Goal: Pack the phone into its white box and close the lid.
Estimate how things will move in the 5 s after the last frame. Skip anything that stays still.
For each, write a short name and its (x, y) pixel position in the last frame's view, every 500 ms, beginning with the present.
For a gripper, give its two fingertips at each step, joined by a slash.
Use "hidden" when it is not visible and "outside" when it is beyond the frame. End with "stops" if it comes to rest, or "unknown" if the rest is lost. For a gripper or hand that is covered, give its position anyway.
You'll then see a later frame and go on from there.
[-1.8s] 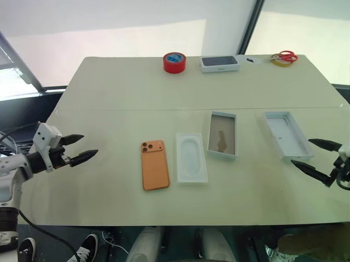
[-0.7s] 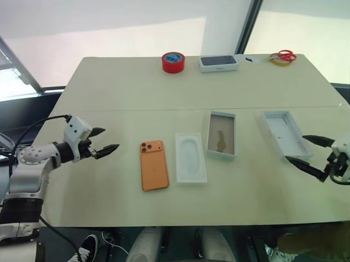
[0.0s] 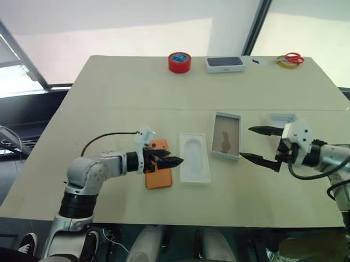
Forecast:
white moulded insert tray: (195, 158) (195, 158) (193, 147) (186, 133) (192, 131) (198, 129) (211, 136) (219, 148) (220, 153) stops
white box base with brown interior: (226, 136) (226, 136) (226, 136) (226, 136) (223, 144) (220, 152) stops
left gripper: (171, 153)/(184, 160) (194, 162)/(197, 164) (186, 150)/(188, 150) (176, 136)/(177, 135) (181, 134)/(182, 134) (187, 133)/(188, 132) (198, 139)/(200, 138) (210, 148)/(211, 147) (199, 145)/(202, 148) (164, 133)/(171, 144) (140, 138)/(149, 146)
right gripper: (248, 129)/(239, 153) (246, 130)/(236, 154) (237, 133)/(227, 155) (224, 135)/(215, 157) (218, 147)/(214, 169) (213, 160)/(212, 181) (238, 150)/(233, 169) (254, 140)/(246, 156) (242, 140)/(236, 153) (224, 150)/(222, 155) (205, 143)/(204, 144)

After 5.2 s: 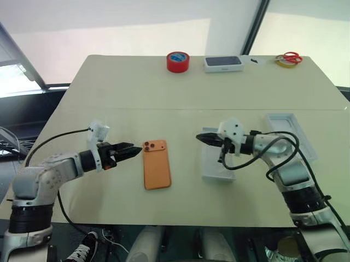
orange phone: (157, 164) (157, 164) (157, 162) (157, 159) (159, 155) (160, 152) (161, 149) (164, 143) (171, 130) (180, 137) (188, 146)
white moulded insert tray: (218, 152) (218, 152) (217, 152) (217, 153) (217, 153) (217, 153) (218, 153) (213, 151) (198, 148) (193, 148) (192, 148)
white box base with brown interior: (218, 154) (218, 154) (217, 155) (217, 155) (217, 155) (217, 155) (218, 155) (213, 154) (198, 150) (193, 149) (192, 150)
left gripper: (134, 145)/(143, 148) (146, 166)/(150, 165) (150, 164)/(154, 162) (154, 162)/(157, 160) (158, 159)/(160, 157) (160, 156)/(162, 154) (161, 153)/(163, 151) (164, 147)/(166, 145) (170, 135)/(172, 132) (179, 141)/(181, 139) (185, 149)/(188, 147)
right gripper: (197, 135)/(196, 137) (171, 162)/(170, 163) (171, 163)/(170, 165) (170, 162)/(169, 164) (173, 162)/(172, 164) (190, 165)/(189, 173) (206, 169)/(206, 182) (207, 171)/(208, 182) (194, 168)/(194, 173) (207, 152)/(204, 167) (217, 142)/(212, 164)

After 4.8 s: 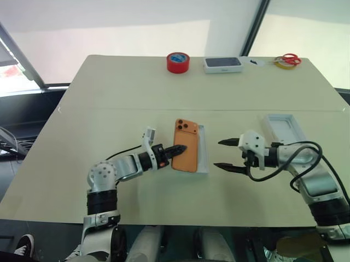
orange phone: (185, 145) (191, 147) (193, 148) (206, 148) (244, 148) (243, 149) (242, 150) (242, 150) (242, 150) (239, 149) (236, 148)
white box base with brown interior: (192, 150) (192, 150) (193, 150) (206, 150) (244, 149) (243, 151) (242, 151) (242, 151) (243, 151) (239, 150) (237, 150)
white box lid with orange phone picture: (290, 139) (290, 139) (292, 139) (296, 141) (297, 141) (297, 141) (296, 140) (296, 140) (296, 140) (292, 137) (281, 114)
left gripper: (185, 149)/(187, 147) (186, 148)/(189, 146) (177, 145)/(179, 145) (187, 144)/(189, 145) (229, 144)/(231, 145) (225, 146)/(227, 148) (211, 137)/(218, 144) (186, 126)/(193, 145) (171, 128)/(175, 153) (167, 131)/(173, 157) (167, 131)/(172, 149)
right gripper: (218, 143)/(213, 164) (216, 141)/(211, 162) (214, 143)/(212, 153) (224, 147)/(223, 149) (257, 150)/(256, 152) (257, 149)/(256, 151) (264, 135)/(258, 143) (277, 127)/(267, 140) (274, 141)/(268, 146) (276, 140)/(274, 144) (270, 121)/(268, 123)

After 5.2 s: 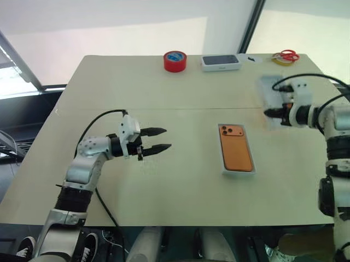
orange phone: (236, 148) (236, 148) (236, 148) (237, 148) (239, 149) (242, 149) (244, 149) (244, 149) hidden hidden hidden
white box base with brown interior: (236, 150) (236, 150) (236, 150) (237, 150) (240, 150) (243, 151) (244, 151) (244, 151) (243, 151) (247, 148) (248, 148)
white box lid with orange phone picture: (277, 103) (225, 124) (207, 134) (213, 139) (219, 144) (225, 145) (233, 146) (239, 150) (244, 150) (249, 145) (250, 145)
left gripper: (167, 130)/(172, 145) (179, 129)/(181, 134) (199, 142)/(200, 143) (202, 136)/(203, 137) (206, 138)/(208, 139) (217, 142)/(218, 143) (228, 147)/(229, 148) (229, 151)/(230, 152) (225, 154)/(226, 156) (227, 145)/(229, 146) (230, 144)/(231, 145)
right gripper: (266, 112)/(264, 112) (220, 136)/(217, 135) (203, 146)/(201, 145) (211, 146)/(208, 146) (217, 144)/(214, 144) (230, 135)/(226, 137) (249, 130)/(244, 129) (259, 129)/(255, 131) (258, 137)/(256, 139) (260, 132)/(259, 134) (262, 136)/(261, 138)

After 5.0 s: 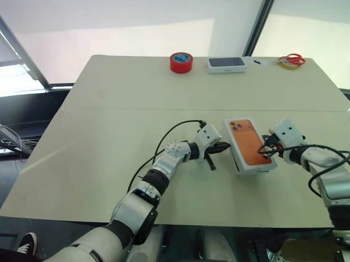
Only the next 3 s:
left gripper: (230, 144)/(231, 145) (229, 145)/(230, 146) (228, 147)/(229, 148) (226, 144)/(227, 145) (217, 136)/(220, 141) (174, 120)/(182, 132) (148, 110)/(159, 127)
right gripper: (262, 136)/(261, 138) (263, 141)/(262, 142) (265, 147)/(264, 148) (265, 152)/(264, 153) (254, 155)/(250, 160) (252, 141)/(243, 154) (252, 132)/(240, 151)

